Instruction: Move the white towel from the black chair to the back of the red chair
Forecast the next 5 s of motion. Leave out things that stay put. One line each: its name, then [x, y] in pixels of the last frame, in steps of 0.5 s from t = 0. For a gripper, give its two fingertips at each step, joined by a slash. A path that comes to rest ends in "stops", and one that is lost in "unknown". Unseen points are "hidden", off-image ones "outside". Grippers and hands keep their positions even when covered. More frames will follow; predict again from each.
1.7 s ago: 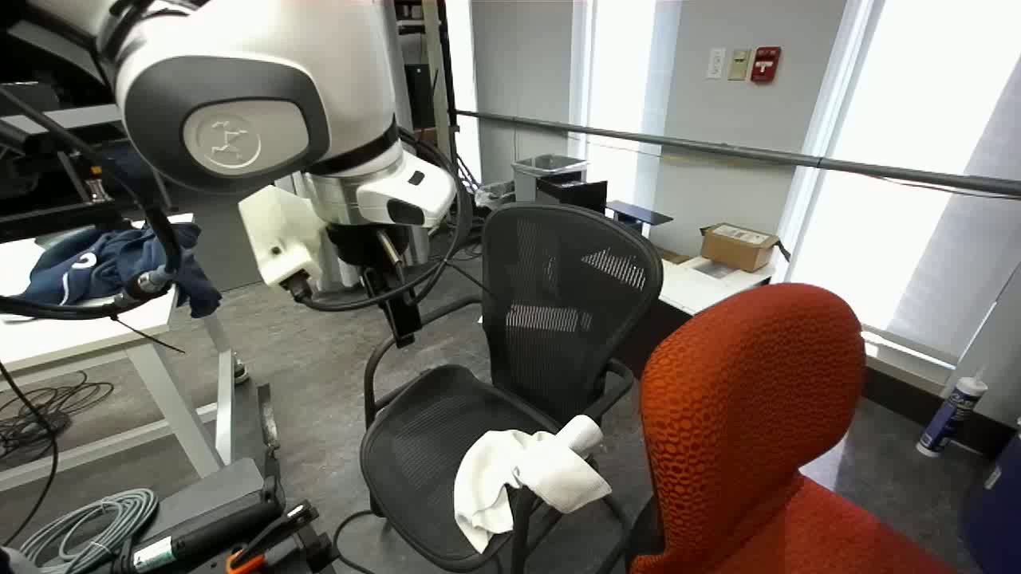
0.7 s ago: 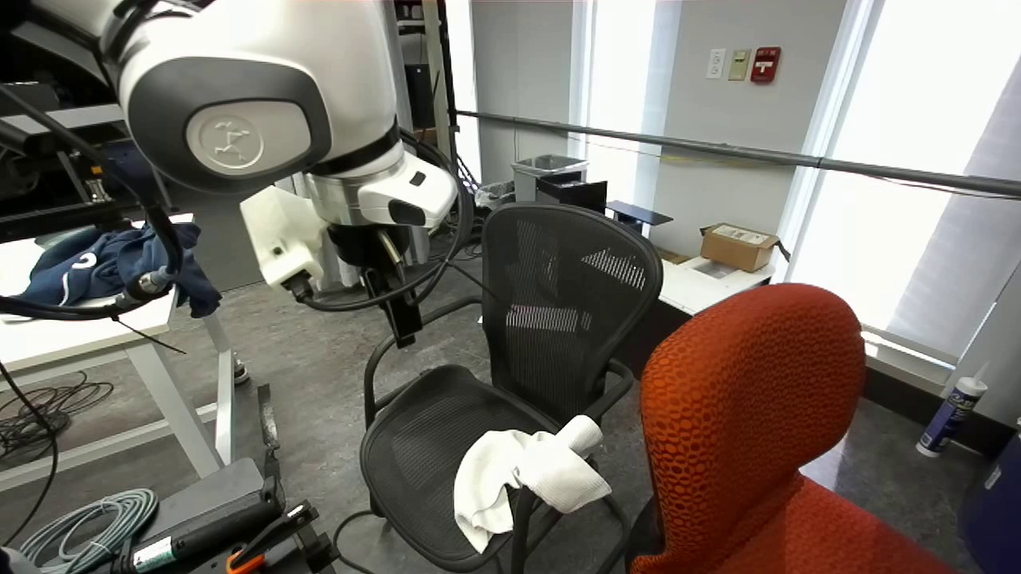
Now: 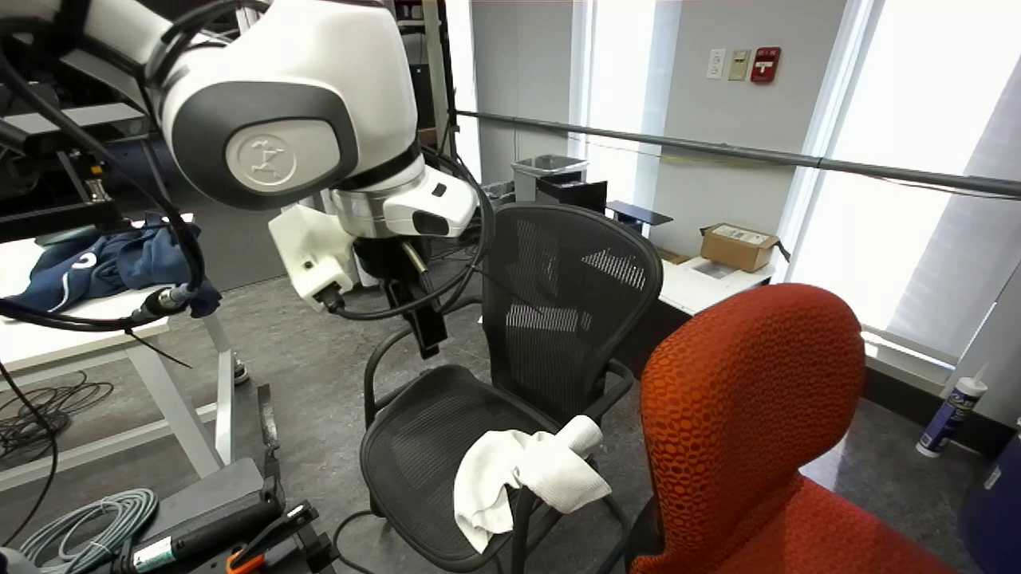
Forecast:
gripper: [430, 353]/[401, 312] [464, 350]/[435, 312] [471, 352]/[441, 314] [470, 354]/[441, 316] [498, 353]/[468, 317] [540, 363]/[508, 334] [564, 403]/[530, 378] [569, 426]/[536, 402] [568, 438]/[536, 414] [570, 453]/[539, 429] [571, 459]/[541, 436]

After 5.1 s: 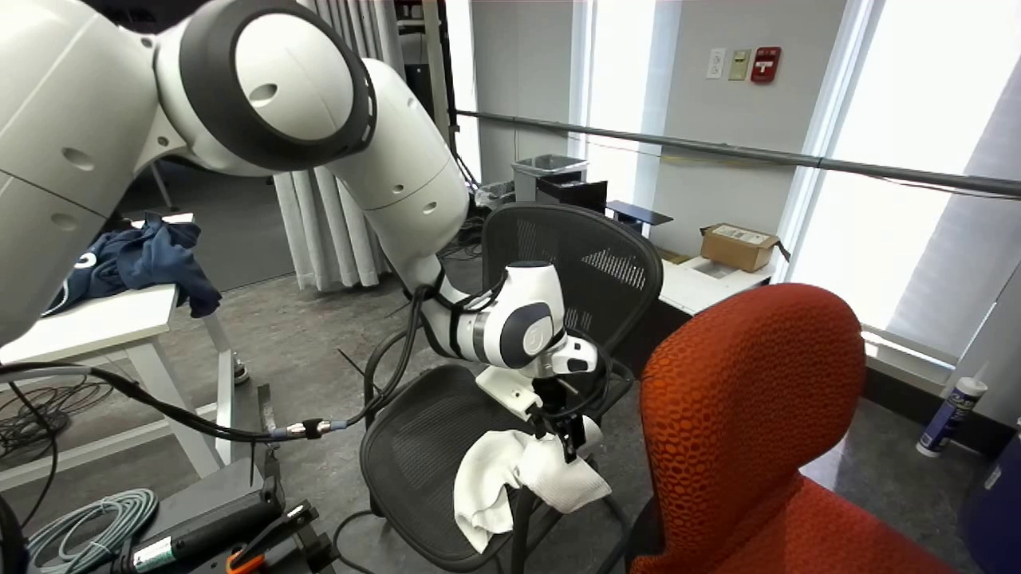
white towel: [523, 474] [524, 473] [525, 471] [537, 460] [556, 425] [605, 375] [665, 320] [727, 271] [815, 292] [862, 311] [862, 329]
gripper: [570, 459]/[542, 437] [561, 450]/[551, 443] [559, 439]/[559, 439] [585, 412]/[585, 412] [638, 337]/[638, 337] [644, 247]/[644, 247] [689, 194]/[689, 194] [801, 157]/[801, 157] [978, 157]/[978, 157] [976, 275]/[976, 275] [971, 275]/[971, 275]

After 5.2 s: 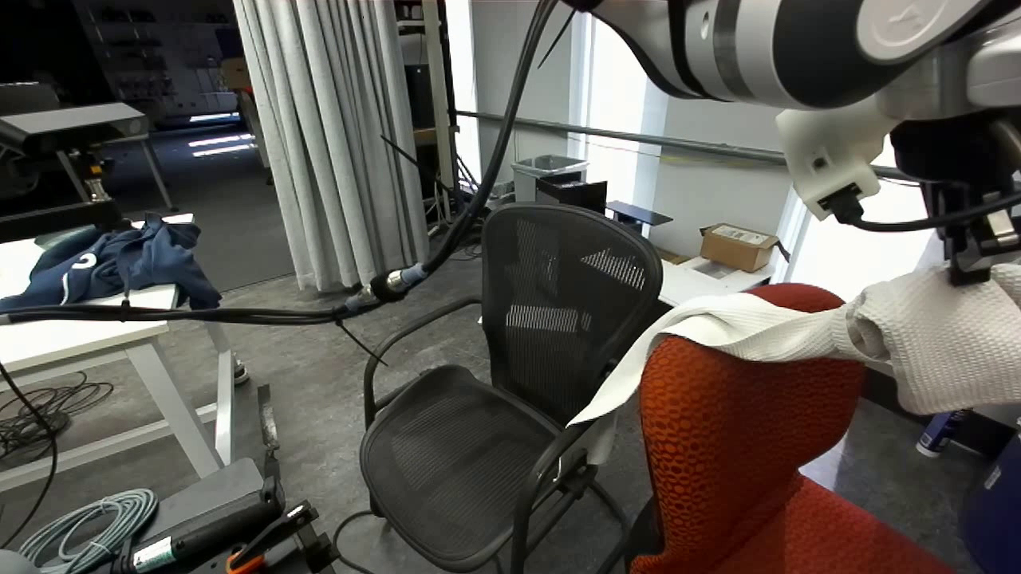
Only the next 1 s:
white towel: [862, 336] [802, 366] [742, 395]
gripper: [971, 275]/[971, 275] [960, 287]/[946, 267] [976, 300]/[930, 240]

